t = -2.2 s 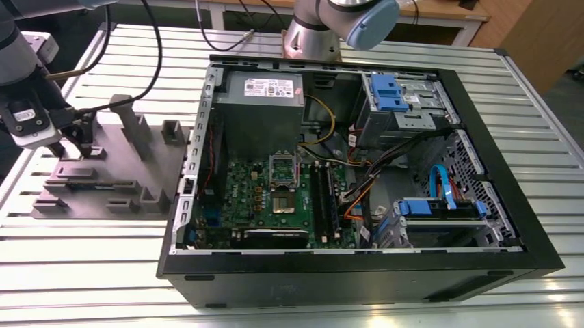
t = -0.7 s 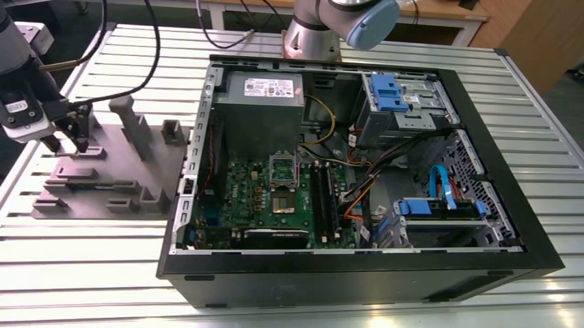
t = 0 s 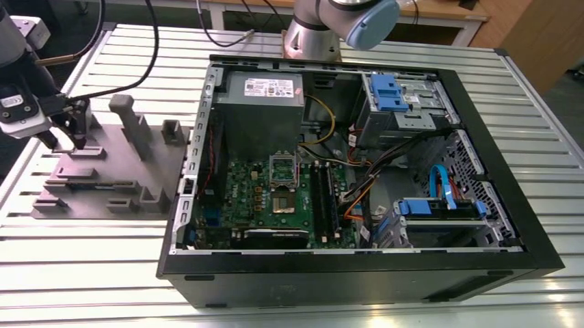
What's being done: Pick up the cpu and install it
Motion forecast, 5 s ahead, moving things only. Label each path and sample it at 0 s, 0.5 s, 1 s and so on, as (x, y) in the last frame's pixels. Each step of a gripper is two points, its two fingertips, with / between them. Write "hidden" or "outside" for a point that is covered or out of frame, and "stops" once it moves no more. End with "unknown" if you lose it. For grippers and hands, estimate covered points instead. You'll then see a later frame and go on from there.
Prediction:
square CPU chip: (64, 150) (62, 149) (61, 147) (59, 145) (57, 144) stops
gripper: (82, 151)/(57, 151) (81, 150)/(56, 150) (79, 148)/(54, 148) (77, 146)/(52, 146) (77, 145)/(52, 145) stops

